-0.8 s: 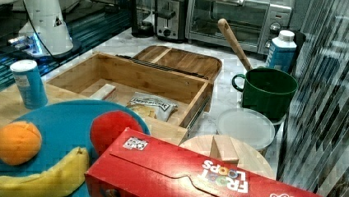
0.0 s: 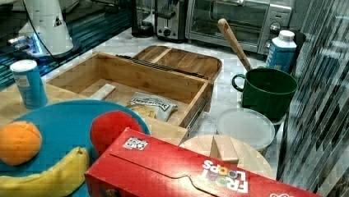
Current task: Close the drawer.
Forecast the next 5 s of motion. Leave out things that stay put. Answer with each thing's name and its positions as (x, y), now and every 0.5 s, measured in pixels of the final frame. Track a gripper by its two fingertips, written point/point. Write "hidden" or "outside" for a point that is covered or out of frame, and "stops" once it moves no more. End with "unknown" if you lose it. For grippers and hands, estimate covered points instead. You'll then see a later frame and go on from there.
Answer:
wooden drawer with black handle: (133, 95) (133, 95) (133, 95) (133, 95) (133, 95) (132, 95) (131, 96) (129, 98) (116, 109) (100, 123) (89, 133)
black robot gripper: outside outside outside outside outside (165, 63)/(167, 64) (163, 66)/(165, 67) (162, 70)/(164, 71) (151, 81)/(153, 82) (138, 95)/(140, 96) (129, 104)/(132, 105)

